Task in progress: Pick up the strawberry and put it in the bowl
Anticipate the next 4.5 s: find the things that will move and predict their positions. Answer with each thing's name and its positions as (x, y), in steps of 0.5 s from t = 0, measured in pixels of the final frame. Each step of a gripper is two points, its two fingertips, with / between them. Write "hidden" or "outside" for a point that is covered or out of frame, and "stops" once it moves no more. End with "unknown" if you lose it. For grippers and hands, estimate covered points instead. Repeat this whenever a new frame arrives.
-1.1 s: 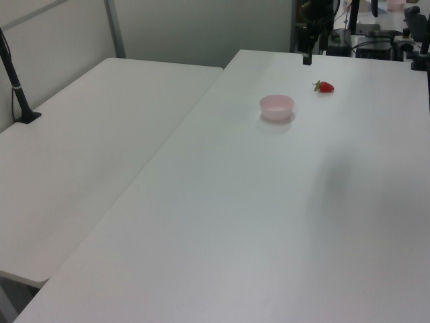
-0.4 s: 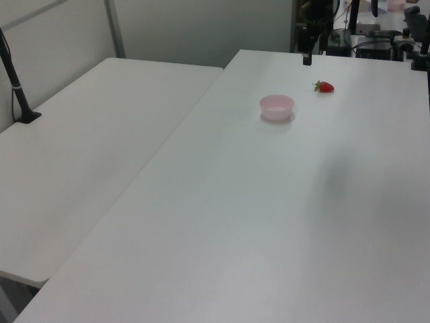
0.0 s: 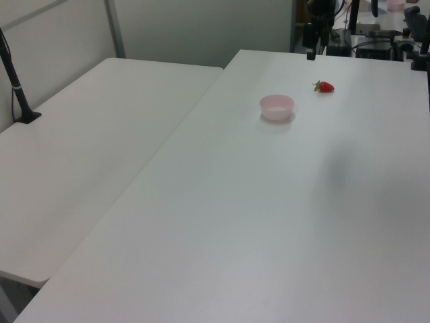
red strawberry: (325, 87) (325, 87) (325, 87) (325, 87) (323, 87) (301, 78) (281, 91) (279, 104) (279, 108) (279, 108)
gripper: (324, 46)/(311, 60) (322, 44)/(312, 57) (326, 70)/(323, 82) (323, 83)/(319, 94) (321, 88)/(319, 94) (299, 77)/(294, 82) (275, 92)/(269, 97) (278, 93)/(270, 101) (283, 79)/(273, 92) (305, 63)/(292, 78)

